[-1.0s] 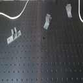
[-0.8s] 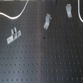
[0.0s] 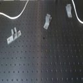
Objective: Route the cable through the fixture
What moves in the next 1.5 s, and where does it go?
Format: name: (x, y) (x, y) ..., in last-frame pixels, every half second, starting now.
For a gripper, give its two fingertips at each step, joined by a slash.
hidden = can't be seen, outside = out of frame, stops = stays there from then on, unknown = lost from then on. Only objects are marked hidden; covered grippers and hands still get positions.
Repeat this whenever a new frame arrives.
white cable: (74, 5) (71, 4) (70, 4) (68, 4)
robot gripper: outside (66, 3)/(67, 2) (68, 5)/(70, 4) (67, 5)/(69, 4)

